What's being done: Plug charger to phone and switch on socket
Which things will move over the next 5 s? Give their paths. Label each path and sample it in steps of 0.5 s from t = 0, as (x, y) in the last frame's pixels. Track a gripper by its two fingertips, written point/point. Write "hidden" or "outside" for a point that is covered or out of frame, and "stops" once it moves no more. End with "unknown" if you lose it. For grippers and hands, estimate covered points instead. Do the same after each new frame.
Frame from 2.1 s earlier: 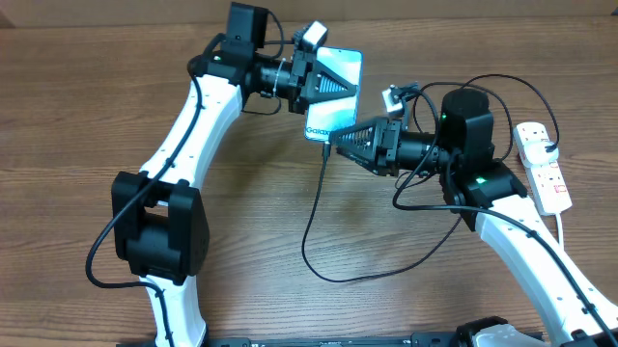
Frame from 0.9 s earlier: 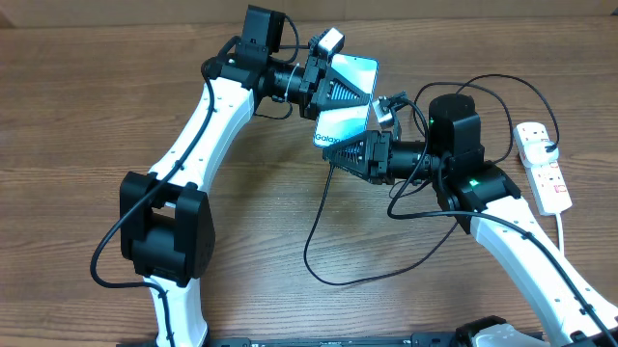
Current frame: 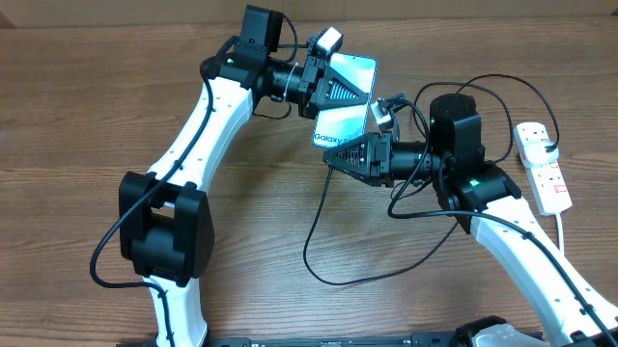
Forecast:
Galaxy phone with blue screen: (345, 101) (344, 101) (341, 100) (339, 100) (337, 99) (335, 99) (342, 104) (347, 109) (355, 115) (358, 117) (363, 146)
black charger cable plug: (333, 157) (332, 157) (330, 156) (328, 156) (326, 155) (325, 155) (330, 161) (334, 166) (340, 172) (341, 173) (346, 195)
robot's left gripper: (366, 101)/(366, 100) (365, 100)/(365, 100) (363, 99)/(363, 99) (361, 101)/(361, 101) (358, 100)/(358, 100) (356, 98)/(356, 98) (364, 103)/(364, 103) (370, 111)/(370, 111) (377, 117)/(377, 117) (369, 124)/(382, 109) (316, 111)/(339, 93)
robot's right gripper: (326, 159)/(329, 163) (327, 163)/(327, 163) (325, 159)/(325, 160) (324, 160)/(324, 160) (322, 158)/(322, 158) (321, 155)/(321, 155) (329, 130)/(338, 142) (344, 129)/(347, 133) (344, 134)/(345, 134) (346, 132)/(346, 132) (356, 164)/(356, 164)

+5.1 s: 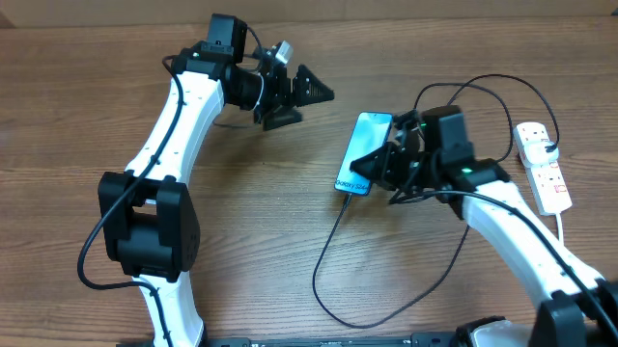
Galaxy phone with blue screen: (364, 153) (346, 164) (327, 175) (313, 182) stops
black charger cable plug: (348, 200) (333, 209) (318, 218) (307, 224) (313, 219) stops
robot's left gripper: (303, 118)/(330, 98) (247, 132)/(288, 120) (227, 129)/(271, 120) stops
robot's right gripper: (354, 170)/(354, 170) (325, 195)/(325, 195) (309, 198)/(314, 199) (304, 188)/(325, 191) (305, 181)/(331, 184) (308, 178)/(335, 182) (310, 172)/(343, 176) (339, 175)/(340, 175) (451, 143)/(451, 143) (570, 166)/(584, 188) (602, 173)/outside

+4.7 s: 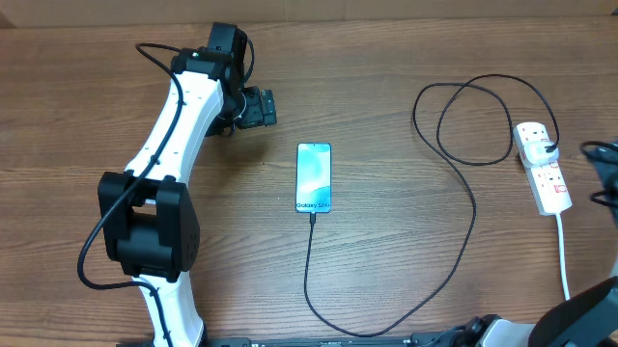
robot's right gripper: (607, 164)/outside (591, 177)/outside (583, 170)/outside (573, 164)/(609, 195) (561, 166)/(595, 197) (558, 163)/(590, 194) (558, 163)/(590, 194) (561, 161)/(593, 192) (558, 164)/(589, 196) stops

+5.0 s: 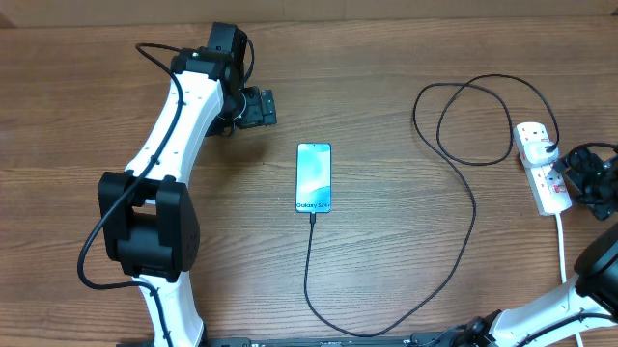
robot's right gripper: (557, 166)/(586, 199) (555, 165)/(586, 197) (555, 165)/(585, 198) (553, 167)/(583, 198) (553, 167)/(582, 199) (545, 172)/(572, 200) (551, 173)/(579, 200) (547, 173)/(572, 197) (540, 167)/(573, 199) stops

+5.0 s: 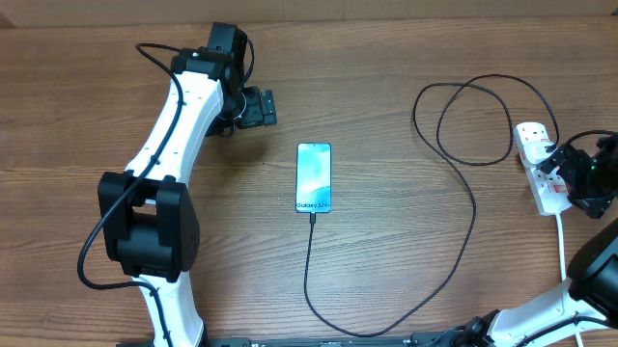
robot's left gripper: (226, 129)/(270, 120) (226, 129)/(270, 120) (227, 129)/(271, 121) (214, 93)/(268, 85) (162, 102)/(229, 97) (167, 163)/(229, 160) (187, 178)/(240, 174) (175, 159)/(227, 164) (180, 182)/(229, 188) (179, 193)/(226, 196) (176, 205)/(222, 202)

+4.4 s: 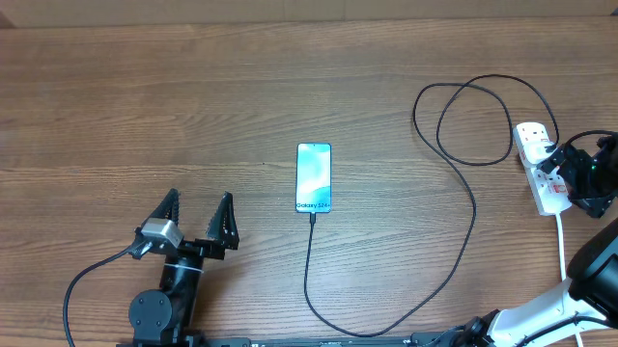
robot's left gripper: (178, 191)/(225, 195) (177, 205)/(223, 202) (172, 204)/(222, 204) stops
robot's right gripper: (540, 167)/(574, 198) (540, 167)/(574, 198) (540, 167)/(573, 198) (540, 167)/(573, 198) (540, 167)/(574, 198) (541, 167)/(573, 198) (558, 153)/(594, 185) (604, 124)/outside (500, 130)/(552, 145) (448, 153)/(494, 156) (424, 192)/(464, 190)

